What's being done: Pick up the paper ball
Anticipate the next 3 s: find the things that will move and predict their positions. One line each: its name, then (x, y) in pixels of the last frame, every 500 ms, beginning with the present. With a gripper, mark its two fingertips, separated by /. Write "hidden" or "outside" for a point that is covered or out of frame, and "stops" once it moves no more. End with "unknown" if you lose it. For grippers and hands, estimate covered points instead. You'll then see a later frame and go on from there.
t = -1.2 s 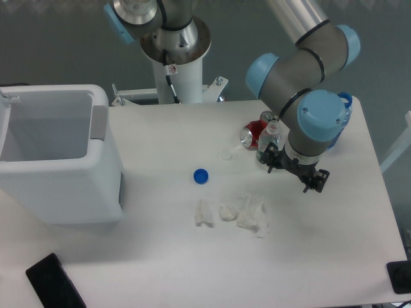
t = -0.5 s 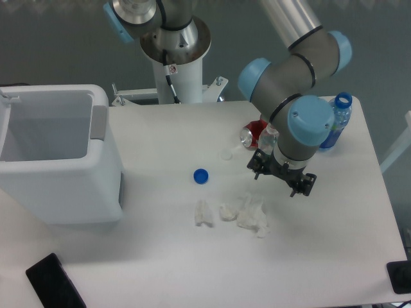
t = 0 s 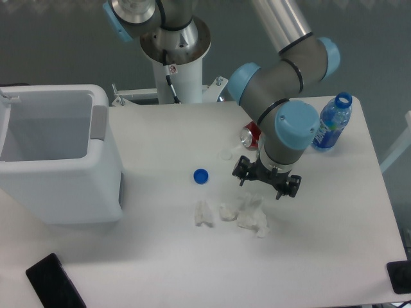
crumpled white paper: (258, 214) (258, 214) (258, 214) (262, 219) (270, 219) (280, 208) (288, 191)
gripper: (275, 195)/(242, 182) (274, 205)/(243, 196) (273, 210)/(246, 200) (259, 207)/(259, 207) (262, 205)/(262, 205) (278, 192)/(278, 192) (288, 167)/(288, 167)

